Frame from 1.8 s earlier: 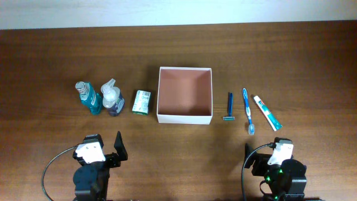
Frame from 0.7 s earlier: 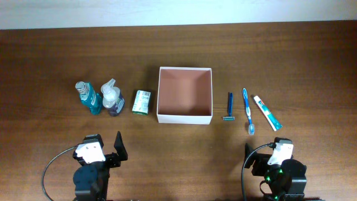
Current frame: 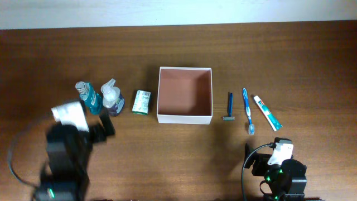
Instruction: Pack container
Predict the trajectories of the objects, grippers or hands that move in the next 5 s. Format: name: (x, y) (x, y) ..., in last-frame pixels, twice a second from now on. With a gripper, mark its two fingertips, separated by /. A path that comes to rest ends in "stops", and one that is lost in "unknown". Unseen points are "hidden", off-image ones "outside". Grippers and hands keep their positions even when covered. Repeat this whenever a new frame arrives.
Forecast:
teal mouthwash bottle: (90, 98) (90, 98) (90, 98) (79, 94) (69, 89) (108, 54) (181, 85) (195, 84) (202, 85) stops
robot's left gripper: (70, 116)/(103, 109) (54, 70)/(86, 63) (63, 83)/(93, 83) (75, 90)/(86, 91) (61, 74)/(71, 73) (101, 35)/(112, 37) (179, 66)/(187, 69) (196, 68)/(204, 70) (200, 68)/(217, 77) (136, 58)/(163, 67) (91, 86)/(111, 86)

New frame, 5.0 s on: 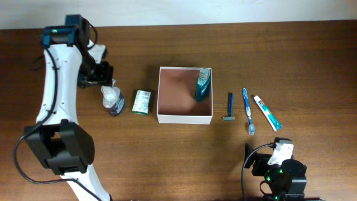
clear soap pump bottle: (113, 99) (113, 99) (113, 100) (159, 79) (180, 72) (185, 76) (189, 78) stops
green and white soap box: (142, 102) (142, 102) (142, 102) (142, 102) (142, 102) (142, 102) (142, 102) (142, 102) (142, 102) (140, 87) (138, 71)
robot's left gripper: (91, 86)/(111, 86) (102, 99)/(117, 100) (105, 99)/(116, 100) (152, 56)/(165, 60) (178, 77)/(189, 80) (173, 76)/(197, 85) (137, 55)/(166, 61) (121, 90)/(147, 92) (128, 103)/(149, 106) (132, 107)/(143, 109) (132, 73)/(145, 75)

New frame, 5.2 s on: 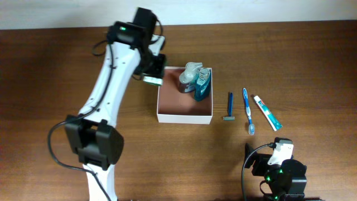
green and white soap box: (155, 73) (173, 88) (184, 105) stops
blue disposable razor: (230, 107) (230, 107) (230, 107) (230, 107) (230, 107) (230, 107) (231, 108) (231, 110) (219, 107) hidden hidden
robot's left gripper: (149, 73)/(162, 75) (159, 84)/(183, 85) (131, 58)/(161, 59) (30, 57)/(82, 53) (5, 75)/(64, 70) (1, 79)/(61, 74) stops
robot's right gripper: (246, 146)/(271, 148) (246, 146)/(271, 148) (246, 146)/(271, 148) (242, 131)/(264, 129) (239, 118)/(260, 118) (221, 96)/(246, 99) (224, 105)/(237, 106) (234, 111)/(234, 111) (215, 102)/(215, 102) (179, 105)/(179, 105) (181, 112)/(195, 88)

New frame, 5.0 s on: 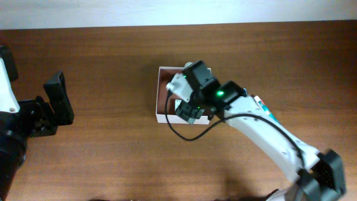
blue and white toothbrush: (248, 112) (248, 112) (248, 112) (248, 113) (220, 90) (178, 101) hidden hidden (181, 95) stops
teal and white toothpaste tube: (268, 113) (268, 113) (268, 113) (268, 113) (268, 113) (268, 113) (268, 113) (268, 113) (268, 113) (262, 114) (257, 106)
robot's right gripper: (181, 112)/(195, 88) (239, 94)/(260, 95) (239, 112)/(251, 114) (246, 116)/(247, 116) (211, 97)/(211, 97) (184, 101)/(184, 101) (187, 104)/(193, 90) (248, 84)/(270, 81) (255, 105)/(274, 106) (257, 111)/(263, 111) (254, 101)/(254, 101)

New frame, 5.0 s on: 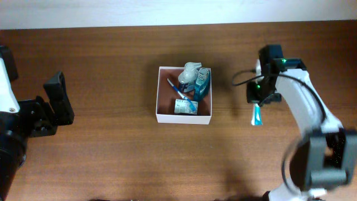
teal and white toothpaste tube: (257, 106) (200, 110) hidden (188, 98) stops
robot's left gripper: (1, 79)/(61, 74) (1, 79)/(61, 74) (1, 79)/(61, 74) (1, 79)/(61, 74) (1, 79)/(61, 74) (1, 79)/(61, 74) (1, 79)/(61, 74) (1, 79)/(61, 74) (1, 79)/(61, 74) outside/(59, 74) (20, 112)/(68, 101)
robot's right gripper: (254, 101)/(254, 101) (186, 104)/(186, 104) (181, 108)/(186, 87) (183, 94)/(206, 70) (246, 81)/(287, 67) (284, 113)/(328, 108) (247, 136)/(276, 132) (237, 144)/(262, 139) stops

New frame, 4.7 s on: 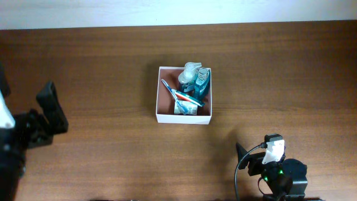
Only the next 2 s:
robot's left gripper: outside/(51, 83) (58, 122)/(96, 116) (88, 140)/(118, 137) (92, 140)/(121, 138) (92, 140)/(121, 138)

